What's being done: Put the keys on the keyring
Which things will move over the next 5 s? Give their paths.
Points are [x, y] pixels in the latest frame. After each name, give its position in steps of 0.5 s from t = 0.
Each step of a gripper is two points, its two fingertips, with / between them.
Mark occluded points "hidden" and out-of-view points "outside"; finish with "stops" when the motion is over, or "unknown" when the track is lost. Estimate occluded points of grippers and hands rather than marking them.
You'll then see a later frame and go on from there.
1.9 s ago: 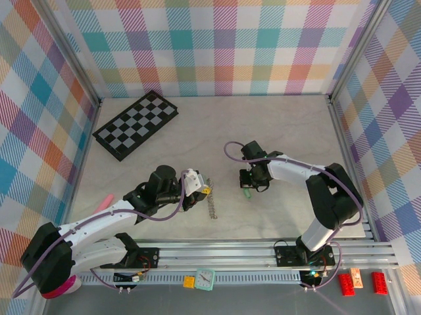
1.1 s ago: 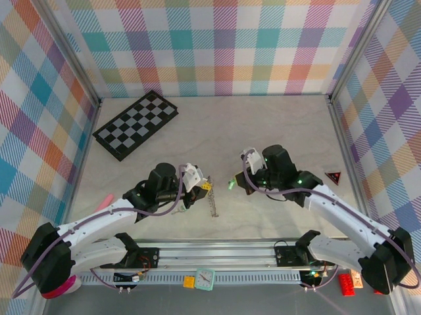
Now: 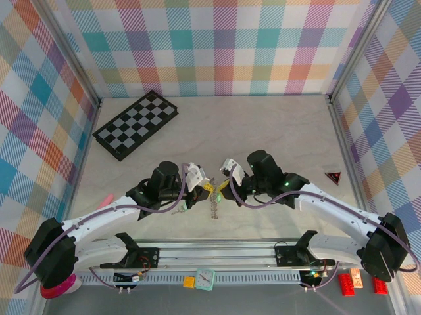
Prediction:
robot's right gripper: [218, 191]/[218, 191] [217, 189]/[217, 189] [216, 188]/[216, 188] [216, 187]/[216, 186] [218, 188]/[218, 187] [218, 188]/[219, 188] [219, 194]/[224, 184] [222, 200]/[225, 188] [219, 200]/[220, 191] [219, 199]/[219, 197] [218, 196]/[218, 196]

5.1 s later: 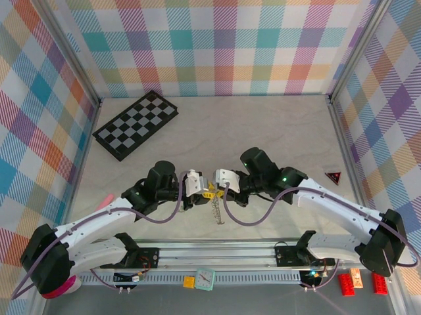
robot's right gripper: [218, 195]/[218, 194] [219, 202]/[220, 191] [226, 206]/[228, 194] [223, 206]/[224, 197] [219, 200]/[220, 192] [219, 196]/[219, 196] [220, 201]/[220, 194] [219, 200]/[219, 193] [218, 197]/[218, 197] stops

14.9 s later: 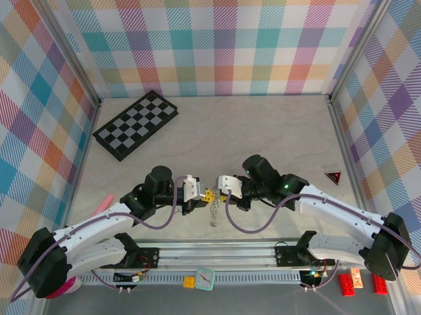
robot's left gripper: [214, 198]/[214, 198] [217, 196]/[217, 196] [219, 196]/[219, 196] [217, 188]/[218, 196] [218, 192]/[219, 194] [218, 196]/[218, 196] [219, 198]/[219, 198] [218, 194]/[218, 199] stops
robot's right gripper: [221, 198]/[221, 198] [222, 201]/[222, 193] [220, 197]/[220, 193] [221, 196]/[221, 196] [220, 193]/[220, 193] [223, 199]/[223, 191] [221, 198]/[222, 192] [221, 198]/[221, 198] [219, 194]/[219, 194] [222, 198]/[223, 189] [228, 194]/[231, 183]

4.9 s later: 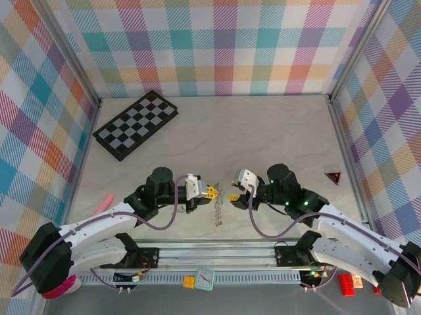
robot's right gripper: [228, 197]/[232, 185] [221, 193]/[222, 186] [225, 196]/[225, 191] [225, 197]/[225, 189] [224, 193]/[224, 193] [224, 195]/[224, 187] [220, 196]/[221, 191] [221, 194]/[221, 194] [220, 195]/[220, 194] [218, 196]/[218, 196] [224, 203]/[224, 194]

